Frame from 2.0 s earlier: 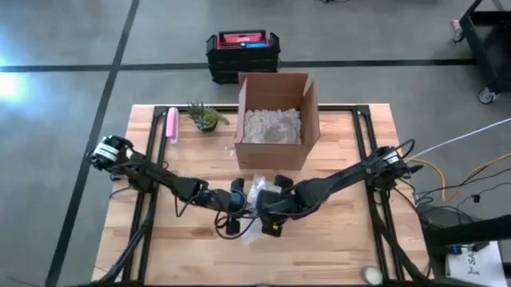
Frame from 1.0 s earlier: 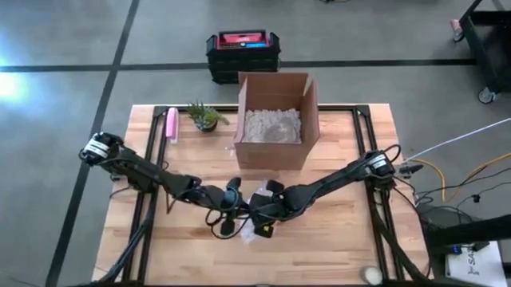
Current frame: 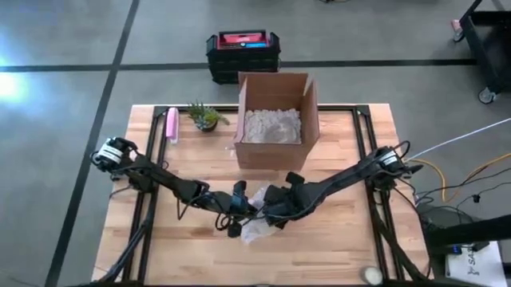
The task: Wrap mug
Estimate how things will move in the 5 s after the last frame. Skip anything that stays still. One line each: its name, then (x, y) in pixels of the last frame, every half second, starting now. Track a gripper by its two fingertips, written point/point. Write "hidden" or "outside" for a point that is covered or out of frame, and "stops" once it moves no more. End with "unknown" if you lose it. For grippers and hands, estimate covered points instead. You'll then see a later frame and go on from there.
mug in bubble wrap: (260, 214) (258, 217) (257, 218) (257, 218) (257, 218) (259, 218) (262, 224) stops
left gripper: (259, 210)/(258, 214) (258, 209)/(257, 212) (258, 209)/(257, 212) (255, 207)/(255, 210) (266, 195)/(265, 198) (267, 207)/(264, 216) (263, 221)/(263, 224) (263, 221)/(263, 224) (261, 217)/(260, 221) stops
right gripper: (259, 201)/(257, 204) (255, 209)/(254, 212) (252, 214)/(251, 218) (254, 218)/(252, 221) (253, 218)/(252, 221) (253, 218)/(252, 221) (255, 217)/(253, 220) (255, 214)/(253, 221) (254, 214)/(252, 222) (255, 223)/(253, 229) (261, 235)/(260, 240)

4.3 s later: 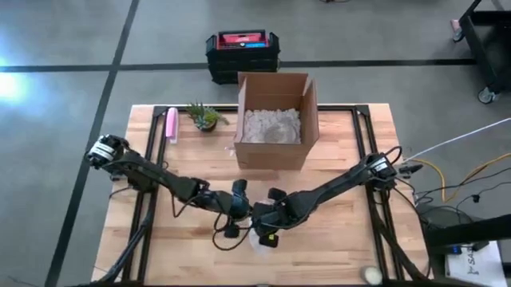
mug in bubble wrap: (263, 226) (264, 226) (265, 226) (264, 221) (265, 219) (266, 218) stops
left gripper: (258, 210)/(256, 218) (261, 213)/(260, 218) (264, 215)/(264, 218) (265, 215)/(264, 218) (263, 215)/(262, 218) (265, 218)/(264, 221) (267, 221)/(267, 224) (269, 222)/(269, 226) (270, 222)/(269, 226) (270, 222)/(269, 225) (265, 212)/(264, 216)
right gripper: (252, 218)/(251, 224) (258, 230)/(257, 235) (265, 242)/(264, 246) (261, 227)/(259, 230) (260, 221)/(259, 224) (264, 223)/(262, 228) (269, 226)/(267, 233) (274, 231)/(271, 238) (272, 231)/(270, 236) (265, 220)/(263, 225) (262, 215)/(261, 219)

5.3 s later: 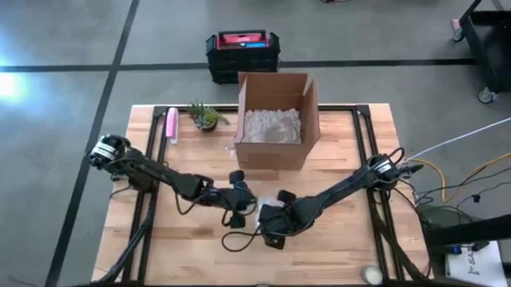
left gripper: (258, 199)/(257, 203) (267, 195)/(266, 199) (260, 216)/(259, 220) (253, 212)/(252, 216) (250, 206)/(249, 210) (252, 225)/(251, 228) (252, 226)/(250, 229) (253, 222)/(251, 225) (259, 220)/(258, 224) (262, 218)/(261, 223) (255, 214)/(254, 218)
right gripper: (262, 217)/(260, 221) (260, 218)/(259, 222) (262, 221)/(261, 225) (262, 222)/(261, 226) (261, 222)/(261, 226) (259, 223)/(259, 227) (257, 221)/(259, 228) (254, 225)/(255, 230) stops

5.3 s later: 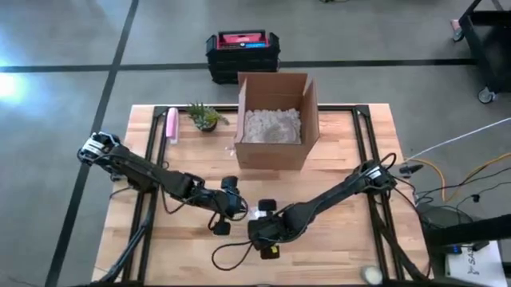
left gripper: (247, 209)/(246, 212) (247, 215)/(246, 218) (250, 216)/(248, 220) (255, 219)/(253, 222) (258, 222)/(257, 225) stops

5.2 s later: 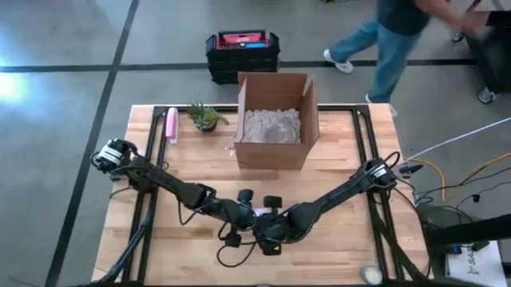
right gripper: (255, 224)/(255, 229) (257, 224)/(257, 229) (258, 224)/(258, 229) (259, 224)/(259, 230) (260, 224)/(260, 230) (260, 225)/(260, 231) (257, 227)/(258, 231) (257, 227)/(258, 231) (258, 228)/(260, 233) (260, 229)/(261, 234) (263, 224)/(264, 237)

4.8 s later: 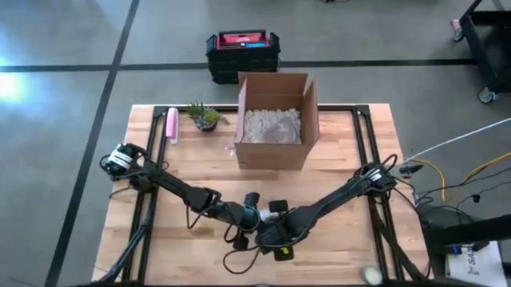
mug in bubble wrap: (268, 220) (268, 220) (267, 219) (265, 215) (264, 207) (263, 170) (261, 127) (260, 117) stops
left gripper: (268, 226)/(267, 229) (268, 226)/(267, 229) (267, 225)/(266, 228) (255, 219)/(253, 223) (230, 205)/(229, 209) (226, 200)/(225, 204) (227, 197)/(226, 200) (227, 196)/(226, 199) (224, 190)/(223, 193) (218, 177)/(217, 180) (214, 169)/(213, 172)
right gripper: (260, 230)/(262, 235) (264, 223)/(265, 240) (263, 222)/(265, 241) (261, 215)/(266, 235) (262, 208)/(271, 226) (263, 168)/(265, 184) (263, 120)/(257, 135) (269, 101)/(261, 118) (286, 106)/(279, 125) (303, 134)/(301, 148) (306, 155)/(306, 161)

